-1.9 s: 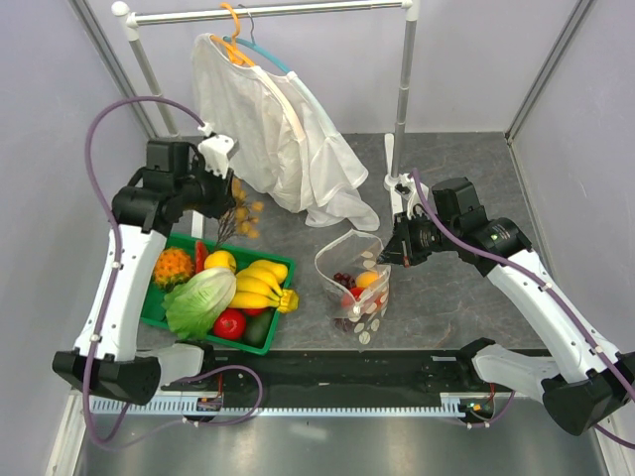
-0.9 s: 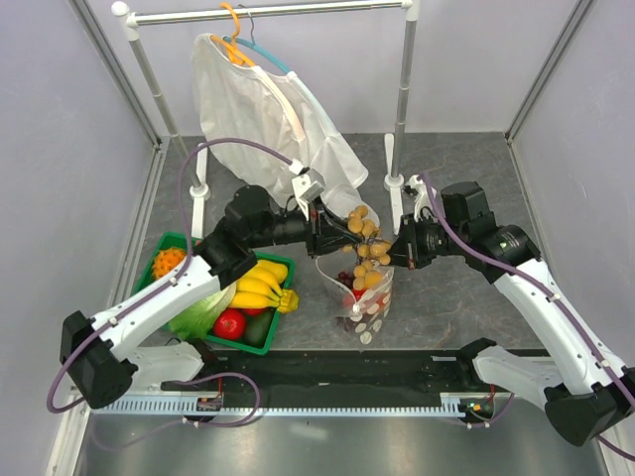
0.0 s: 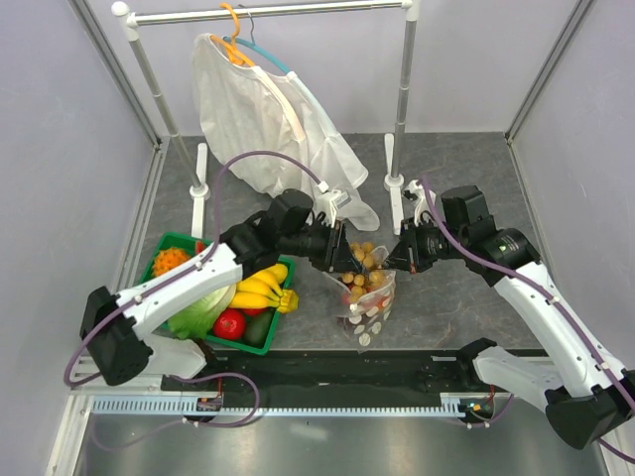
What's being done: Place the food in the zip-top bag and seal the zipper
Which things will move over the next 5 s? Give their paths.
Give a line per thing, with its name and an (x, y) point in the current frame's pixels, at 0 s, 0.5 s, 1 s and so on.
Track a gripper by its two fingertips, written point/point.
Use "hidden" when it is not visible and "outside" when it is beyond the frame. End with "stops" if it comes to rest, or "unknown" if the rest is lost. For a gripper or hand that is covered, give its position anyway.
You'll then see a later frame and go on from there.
clear dotted zip-top bag: (362, 292) (357, 294) (360, 294) (361, 294) (360, 288) (356, 277) stops
red fruit: (367, 302) (353, 296) (355, 296) (355, 297) (354, 293) (350, 287) (350, 295) stops
dark purple grapes: (350, 305) (352, 309) (351, 307) (350, 305) (345, 301) (333, 290) (338, 296) (338, 296) (339, 296) (341, 300) (342, 305)
orange fruit: (374, 287) (373, 289) (374, 289) (375, 289) (367, 283) (350, 273) (361, 280) (363, 280) (363, 280) (352, 282) (345, 282)
robot's left gripper: (357, 266)/(361, 268) (355, 275)/(358, 278) (350, 251)/(365, 259) (309, 241)/(328, 255) (324, 266)/(324, 266) (337, 261)/(337, 261) (323, 261)/(323, 261) (320, 230)/(335, 243) (355, 230)/(366, 235) (359, 241)/(362, 250) (335, 253)/(329, 284)

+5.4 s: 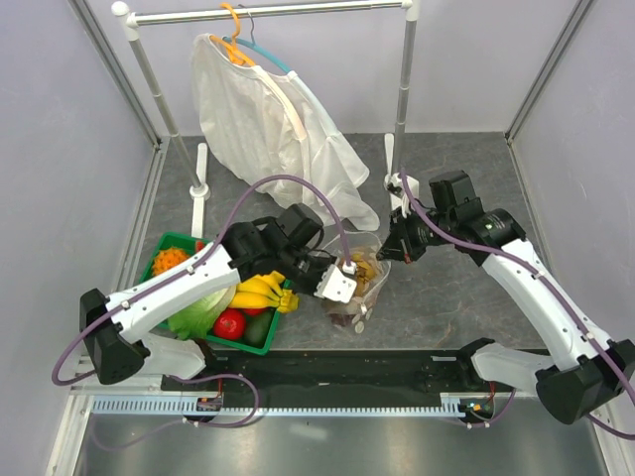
red fruit: (351, 296) (359, 293) (360, 292) (363, 287) (364, 285) (365, 286) (365, 288) (366, 289) (375, 285) (375, 282) (372, 276)
dark purple grapes: (343, 308) (347, 310) (347, 309) (351, 305) (354, 303) (355, 304) (356, 305) (357, 305) (364, 303) (364, 301) (361, 293)
orange fruit: (345, 282) (340, 285) (341, 283) (343, 281) (343, 281) (342, 279) (341, 278) (341, 278) (349, 279) (349, 278) (344, 269)
robot's left gripper: (338, 295)/(338, 295) (355, 275)/(355, 275) (354, 273)/(354, 273) (363, 269)/(363, 269) (366, 267)/(366, 267) (356, 248)/(360, 270) (397, 259)/(390, 286) (403, 267)/(400, 275) (391, 268)/(391, 268) (340, 246)/(340, 246) (325, 243)/(325, 243)
robot's right gripper: (378, 256)/(378, 256) (357, 236)/(372, 220) (394, 278)/(405, 258) (393, 292)/(400, 271) (386, 273)/(388, 269) (391, 276)/(391, 276) (391, 276)/(391, 276) (393, 278)/(393, 278) (397, 278)/(397, 278) (404, 274)/(404, 274) (408, 270)/(408, 270)

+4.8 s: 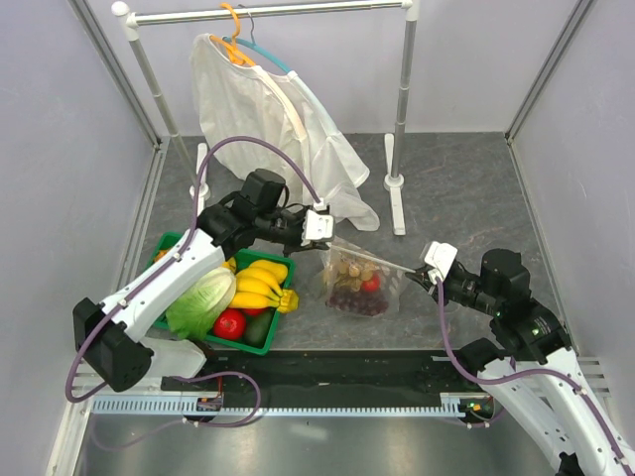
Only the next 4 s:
yellow-brown longan bunch: (354, 272) (356, 266) (359, 269) (368, 271) (367, 270) (360, 250) (357, 231) (355, 289) (353, 296)
clear dotted zip-top bag: (361, 280) (365, 269) (367, 274) (369, 275) (369, 273) (360, 253) (356, 235) (359, 291) (357, 292)
red fruit: (370, 282) (375, 273) (383, 276) (391, 273) (388, 271) (378, 250) (371, 225) (381, 286) (384, 294)
dark purple grapes: (358, 300) (364, 288) (368, 294) (370, 285) (371, 286) (363, 272) (350, 248) (354, 283) (358, 284)
orange fruit: (342, 276) (346, 264) (349, 268) (356, 267) (351, 269) (334, 259) (328, 236) (344, 257) (344, 257)
robot's left gripper: (328, 245)/(328, 245) (322, 242)/(322, 242) (303, 238)/(303, 238) (334, 232)/(331, 262) (359, 266)/(359, 266) (365, 231)/(365, 231) (360, 212)/(360, 212) (353, 318)/(354, 324) (347, 228)/(355, 256)
robot's right gripper: (406, 272)/(406, 272) (410, 269)/(410, 269) (420, 269)/(420, 269) (416, 275)/(416, 275) (416, 280)/(416, 280) (404, 250)/(432, 222) (412, 213)/(447, 199) (416, 220)/(452, 210) (413, 232)/(447, 222)

